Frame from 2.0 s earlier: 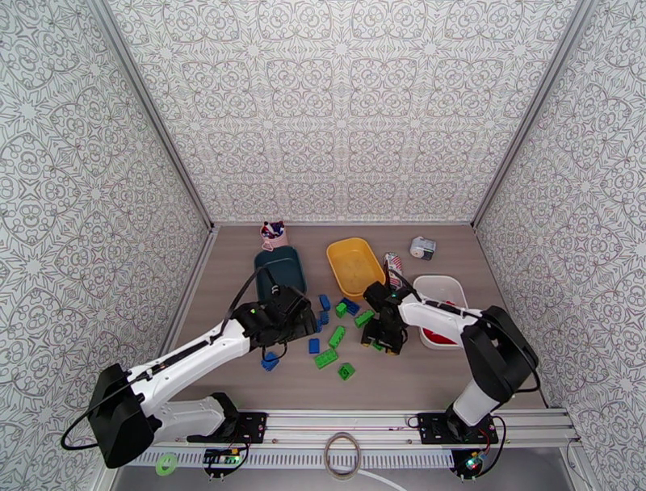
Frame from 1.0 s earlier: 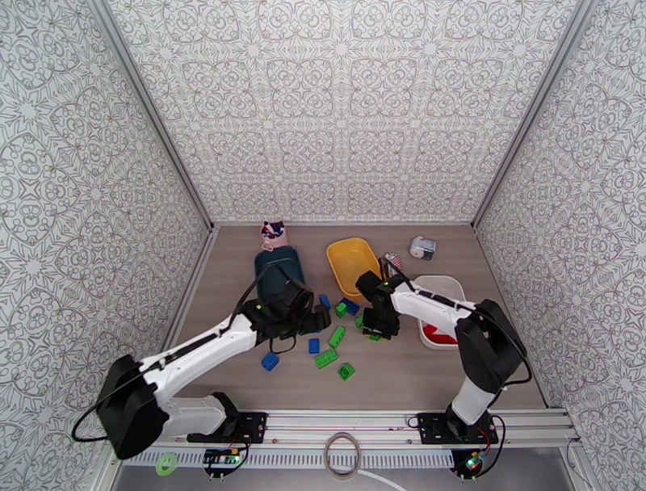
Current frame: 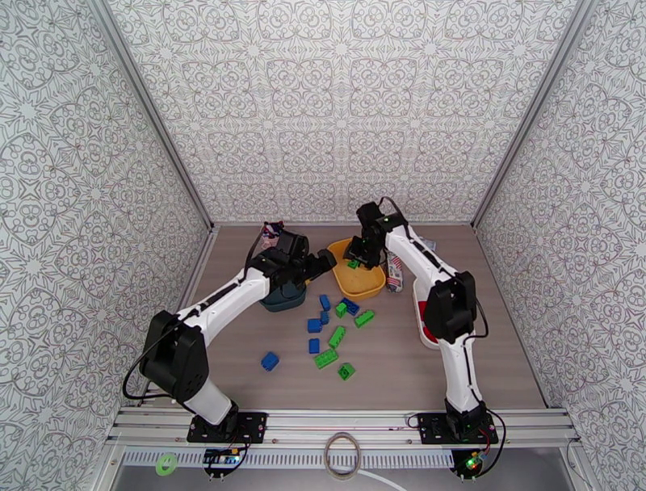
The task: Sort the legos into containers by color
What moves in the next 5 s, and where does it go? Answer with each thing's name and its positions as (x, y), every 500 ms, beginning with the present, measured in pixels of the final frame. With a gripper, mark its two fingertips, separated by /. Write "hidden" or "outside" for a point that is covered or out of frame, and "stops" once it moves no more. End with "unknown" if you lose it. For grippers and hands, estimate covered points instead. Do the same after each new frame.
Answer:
long green lego brick: (337, 336) (337, 336) (337, 336) (337, 336) (337, 336) (338, 334) (338, 332) (354, 303) (370, 273) (361, 276) (361, 276)
left gripper: (334, 268)/(310, 283) (327, 286)/(301, 299) (322, 313)/(297, 322) (336, 333)/(315, 333) (345, 343)/(326, 339) (345, 339)/(329, 336) (344, 335)/(332, 332) (353, 297)/(337, 299) (361, 258)/(341, 266) (346, 289)/(322, 291) (327, 332)/(305, 334)
right gripper: (346, 258)/(364, 265) (349, 268)/(369, 276) (359, 310)/(382, 317) (364, 326)/(386, 334) (369, 336)/(390, 344) (374, 338)/(395, 346) (378, 339)/(399, 349) (376, 332)/(397, 341) (374, 324)/(396, 334) (371, 325)/(393, 334) (359, 316)/(378, 327)

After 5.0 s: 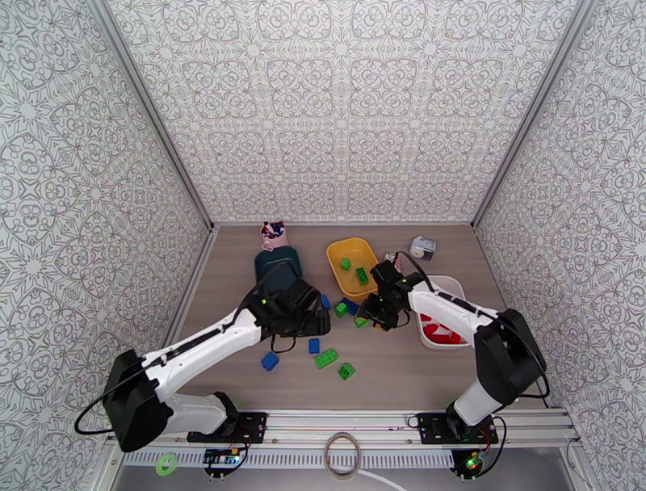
long green lego brick: (364, 318) (364, 319) (364, 319) (364, 316) (364, 300) (364, 283) (353, 279) (346, 280) (346, 280) hidden hidden
left gripper: (327, 332)/(305, 334) (324, 335)/(302, 337) (321, 337)/(300, 340) (321, 334)/(299, 339) (329, 310)/(306, 319) (338, 287)/(313, 299) (330, 291)/(303, 304) (325, 314)/(299, 322) (338, 319)/(316, 316) (345, 316)/(328, 309) (345, 316)/(331, 310)
right gripper: (359, 316)/(378, 327) (360, 315)/(376, 325) (360, 314)/(374, 323) (360, 310)/(372, 318) (360, 294)/(372, 301) (360, 277)/(372, 284) (353, 265)/(369, 273) (356, 286)/(375, 293) (372, 315)/(393, 325) (382, 327)/(404, 337) (387, 330)/(408, 341)

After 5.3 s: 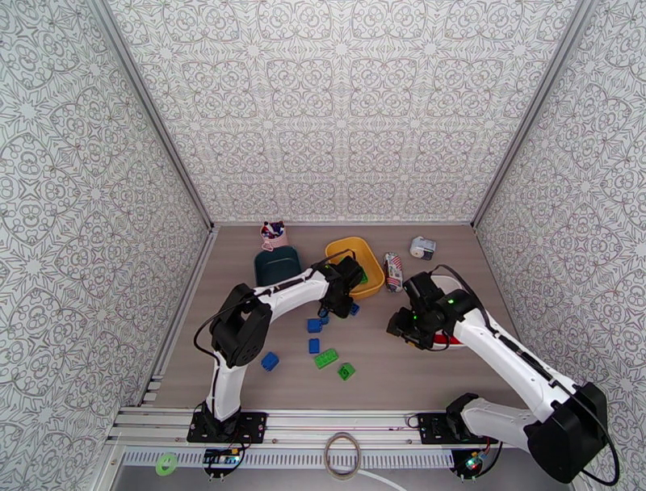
small green lego brick: hidden (343, 296) (355, 291) (369, 283) (369, 281) (369, 281) (369, 281) hidden hidden (369, 281) (373, 282)
small green lego brick: (346, 371) (346, 371) (346, 371) (346, 371) (346, 371) (345, 372) (348, 364) (358, 340) (368, 315) (366, 272) (349, 273)
left gripper: (345, 316)/(333, 310) (344, 301)/(334, 299) (349, 283)/(334, 284) (346, 273)/(324, 279) (314, 302)/(290, 312) (298, 321)/(274, 333) (300, 326)/(277, 339) (315, 322)/(292, 334) (331, 319)/(307, 330) (343, 291)/(316, 299) (328, 317)/(303, 321)
right gripper: (390, 332)/(411, 342) (387, 330)/(409, 341) (383, 332)/(405, 343) (373, 342)/(396, 350) (344, 367)/(370, 364) (334, 379)/(356, 369) (340, 371)/(357, 362) (349, 344)/(366, 340) (358, 317)/(375, 318) (358, 267)/(373, 272) (352, 259)/(376, 268)

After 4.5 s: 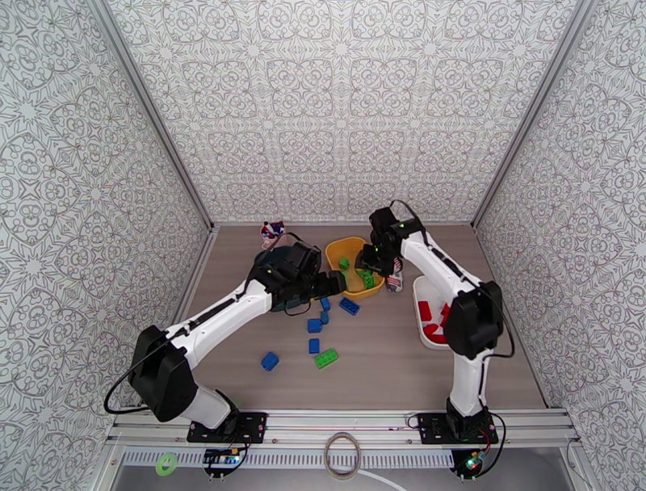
small green lego brick: (366, 272) (349, 273) stops
wide green lego brick: (326, 358) (326, 358) (326, 358) (326, 358) (325, 362) (328, 349) (339, 311) (347, 274) (355, 274) (355, 283) (354, 286)
left gripper: (343, 291)/(316, 299) (328, 317)/(303, 321) (339, 342)/(316, 338) (344, 361)/(323, 350) (338, 367)/(320, 357) (336, 353)/(323, 347) (345, 311)/(332, 311) (351, 268)/(339, 273) (360, 248)/(339, 258) (344, 264)/(319, 271) (310, 307)/(285, 315)
right gripper: (358, 267)/(373, 272) (352, 259)/(376, 268) (370, 293)/(393, 302) (381, 315)/(404, 324) (383, 318)/(405, 328) (379, 319)/(401, 329) (372, 318)/(393, 329) (371, 314)/(391, 324) (379, 313)/(400, 324) (374, 315)/(397, 324) (353, 317)/(376, 323)

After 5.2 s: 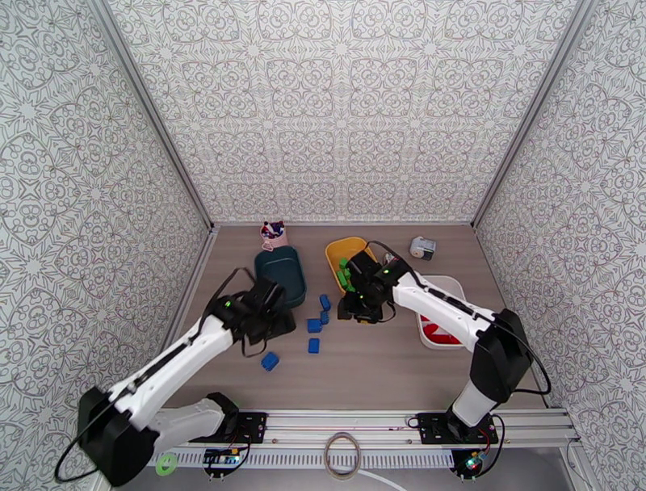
blue lego brick: (270, 361) (270, 361) (270, 359) (271, 358) (271, 346) (268, 294) (278, 285) (276, 280) stops
left gripper: (294, 329)/(268, 340) (279, 360)/(256, 375) (279, 357)/(260, 370) (279, 354)/(263, 365) (279, 341)/(265, 351) (274, 289)/(261, 299) (287, 273)/(264, 288) (304, 296)/(278, 304) (323, 335)/(298, 335) (327, 351)/(305, 348) (324, 351)/(307, 349)
right gripper: (341, 318)/(364, 322) (323, 325)/(347, 326) (324, 326)/(348, 327) (325, 327)/(349, 328) (326, 327)/(350, 329) (323, 322)/(346, 324) (340, 322)/(364, 328) (349, 324)/(372, 330) (352, 325)/(375, 331) (357, 329)/(380, 335) (358, 329)/(380, 335)

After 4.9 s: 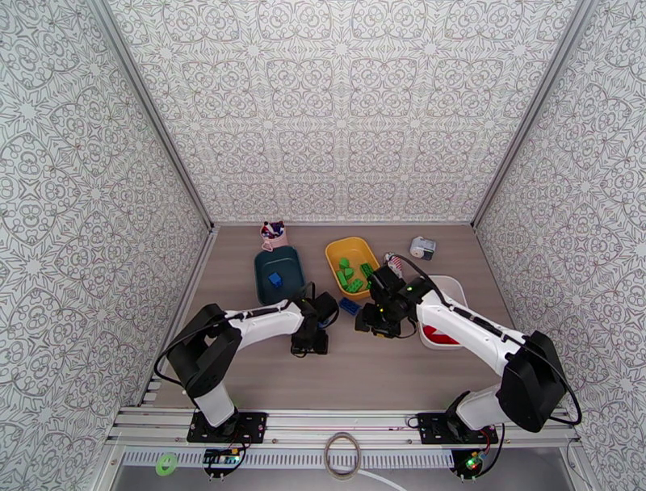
blue lego brick: (314, 346) (316, 344) hidden (280, 280) (292, 285) hidden hidden hidden hidden hidden hidden
blue lego brick: hidden hidden hidden (314, 325) (314, 325) (314, 325) (314, 325) (315, 325) (317, 328) (311, 322) (294, 302)
left gripper: (324, 353)/(307, 350) (324, 347)/(310, 346) (322, 329)/(308, 329) (296, 291)/(283, 296) (294, 270)/(270, 282) (322, 304)/(297, 305) (330, 326)/(301, 325) (329, 324)/(305, 324) (327, 326)/(309, 324) (320, 319)/(304, 318) (302, 299)/(286, 299)
right gripper: (358, 329)/(381, 335) (357, 328)/(380, 334) (347, 322)/(369, 328) (326, 312)/(348, 316) (334, 310)/(356, 315) (345, 319)/(368, 324) (349, 323)/(372, 329) stops

